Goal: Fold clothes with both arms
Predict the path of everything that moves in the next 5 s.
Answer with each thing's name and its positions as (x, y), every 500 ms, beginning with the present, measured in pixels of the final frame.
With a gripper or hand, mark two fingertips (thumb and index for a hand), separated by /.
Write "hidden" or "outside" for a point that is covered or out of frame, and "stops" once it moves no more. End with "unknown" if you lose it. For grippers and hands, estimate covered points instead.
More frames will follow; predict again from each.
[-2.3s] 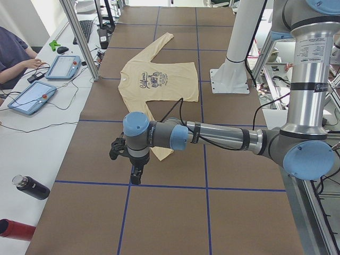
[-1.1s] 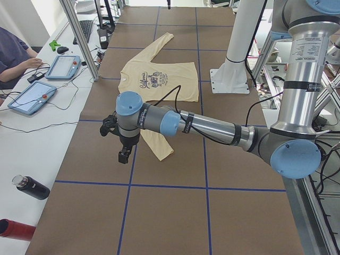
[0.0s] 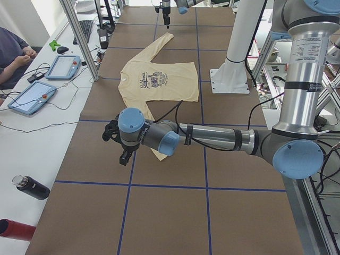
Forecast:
hand on the right: (28, 50)/(30, 55) (27, 51)/(27, 55) (26, 52)/(24, 55) (25, 53)/(21, 55) (22, 52)/(16, 55) (22, 52)/(17, 55) (24, 53)/(20, 56) (26, 53)/(23, 57) (28, 54)/(27, 57) (30, 55)/(29, 58) (31, 55)/(30, 59)
robot's left gripper: (126, 161)/(135, 144) (126, 161)/(135, 144) (126, 161)/(135, 145) (126, 162)/(135, 145) (126, 163)/(135, 146) (127, 164)/(135, 147) (126, 164)/(135, 147) (126, 165)/(134, 148) (123, 167)/(131, 150) (121, 171)/(129, 153) (118, 174)/(125, 156)
robot's right gripper: (168, 28)/(166, 25) (168, 33)/(165, 29) (168, 35)/(166, 32) (169, 35)/(167, 33) (169, 35)/(168, 34) (168, 34)/(168, 34) (166, 33)/(166, 33) (154, 32)/(154, 32) (138, 33)/(138, 33) (131, 57)/(131, 57) (132, 70)/(132, 70)

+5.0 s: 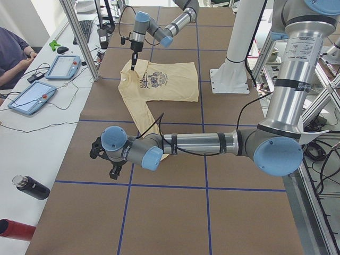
hand on the left: (29, 58)/(33, 60) (25, 56)/(29, 55) (20, 55)/(25, 53) (16, 54)/(21, 52) (16, 54)/(22, 52) (17, 55)/(23, 53) (21, 56)/(27, 55) (27, 58)/(31, 58) stops
hand on the right: (31, 55)/(30, 58) (29, 55)/(29, 59) (28, 54)/(27, 59) (27, 53)/(25, 58) (27, 53)/(25, 58) (27, 53)/(25, 57) (27, 53)/(26, 57) (28, 53)/(27, 57) (25, 52)/(22, 56) (21, 51)/(16, 55) (21, 51)/(15, 55)
robot's left gripper: (118, 174)/(125, 156) (116, 173)/(124, 156) (113, 168)/(120, 150) (124, 162)/(128, 146) (143, 154)/(145, 139) (153, 151)/(153, 137) (158, 157)/(157, 144) (161, 161)/(161, 149) (163, 160)/(163, 150) (163, 159)/(163, 153) (163, 155)/(163, 154)
robot's right gripper: (132, 70)/(132, 70) (131, 72)/(131, 70) (131, 69)/(133, 65) (139, 60)/(141, 55) (150, 45)/(150, 39) (157, 36)/(156, 30) stops

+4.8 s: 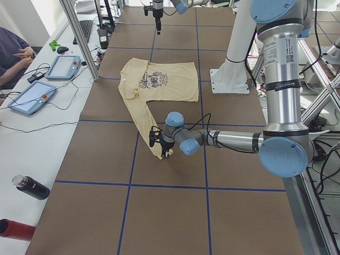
yellow long-sleeve shirt: (153, 90) (153, 89) (153, 87) (154, 85) (154, 82) stops
hand on the left: (29, 58)/(33, 59) (28, 58)/(32, 59) (28, 58)/(32, 59) (27, 57)/(32, 59) (27, 56)/(31, 59) (27, 57)/(32, 58) (26, 56)/(31, 58) (22, 53)/(27, 55) (19, 50)/(24, 53) (20, 51)/(26, 53) (22, 52)/(27, 54)
hand on the right: (20, 50)/(14, 55) (22, 51)/(18, 56) (25, 51)/(22, 57) (28, 52)/(26, 57) (31, 53)/(30, 57) (31, 53)/(31, 58) (30, 53)/(29, 58) (28, 53)/(27, 58) stops
robot's left gripper: (163, 156)/(163, 156) (164, 147)/(164, 147) (158, 125)/(158, 125) (144, 92)/(144, 91) (141, 57)/(141, 57) (141, 53)/(141, 53) (143, 57)/(143, 57) (146, 60)/(146, 60) (146, 62)/(146, 62) (147, 61)/(146, 56) (146, 64)/(144, 52)
robot's right gripper: (159, 35)/(158, 29) (159, 35)/(158, 29) (161, 33)/(160, 28) (164, 32)/(163, 26) stops

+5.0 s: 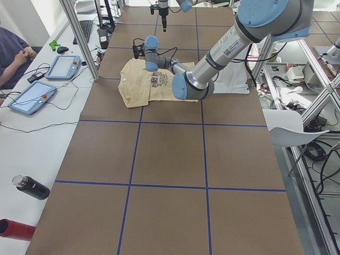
hand on the left: (22, 52)/(27, 54) (21, 52)/(27, 54) (21, 52)/(26, 54) (22, 52)/(26, 54) (22, 52)/(27, 54) (24, 53)/(28, 55) (25, 55)/(29, 57) (27, 57)/(31, 59) stops
hand on the right: (27, 52)/(27, 57) (27, 51)/(27, 56) (26, 50)/(27, 56) (26, 50)/(27, 56) (26, 50)/(27, 56) (26, 51)/(25, 56) (25, 51)/(23, 55) (23, 52)/(20, 55) (23, 52)/(18, 54) (22, 51)/(17, 54) (21, 51)/(16, 54)
robot's left gripper: (146, 63)/(144, 52) (149, 71)/(147, 59) (158, 76)/(156, 64) (164, 82)/(163, 70) (168, 86)/(167, 75) stops
robot's right gripper: (165, 32)/(164, 26) (166, 31)/(166, 25) (172, 34)/(172, 29) (179, 42)/(180, 37) (187, 50)/(188, 45) (193, 58)/(194, 53) (193, 63)/(194, 57) (193, 65)/(194, 58) (192, 65)/(192, 59) (191, 66)/(192, 60) (192, 66)/(192, 62)

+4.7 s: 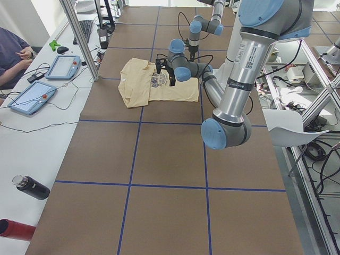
hand on the left: (29, 59)/(33, 61) (29, 59)/(33, 60) (28, 58)/(32, 60) (28, 57)/(32, 59) (28, 57)/(32, 59) (27, 56)/(31, 58) (25, 55)/(29, 56) (22, 53)/(26, 55) stops
hand on the right: (22, 51)/(16, 54) (21, 51)/(15, 54) (20, 51)/(15, 54) (22, 51)/(18, 55) (24, 52)/(21, 55) (27, 52)/(25, 56) stops
robot's left gripper: (171, 86)/(169, 74) (171, 85)/(170, 74) (171, 85)/(170, 73) (171, 86)/(170, 74) (183, 92)/(181, 82) (197, 99)/(194, 90) (198, 102)/(195, 94) (197, 102)/(194, 95) (197, 102)/(194, 97) (197, 101)/(196, 98) (196, 98)/(196, 98)

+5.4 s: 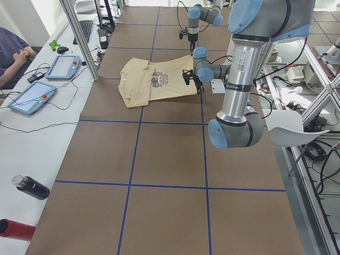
yellow long-sleeve shirt: (156, 80) (165, 78) (162, 78) (158, 79) (155, 79) (153, 80) stops
hand on the left: (21, 51)/(26, 54) (22, 51)/(27, 54) (16, 46)/(21, 49) (8, 39)/(13, 42) outside outside outside outside outside outside (1, 30)/(5, 30)
hand on the right: (26, 51)/(25, 56) (26, 51)/(26, 56) (27, 53)/(28, 58) (28, 55)/(30, 60) (30, 55)/(32, 60) (32, 54)/(34, 58) stops
robot's left gripper: (198, 94)/(198, 94) (208, 89)/(208, 89) (206, 85)/(206, 85) (182, 78)/(181, 78) (155, 79)/(155, 79) (142, 88)/(142, 88) (138, 91)/(138, 91) (136, 91)/(136, 91) (134, 96)/(134, 96) stops
robot's right gripper: (193, 56)/(193, 56) (202, 52)/(202, 52) (199, 50)/(199, 50) (179, 48)/(179, 48) (160, 42)/(160, 42) (146, 50)/(146, 50) (142, 55)/(142, 54) stops

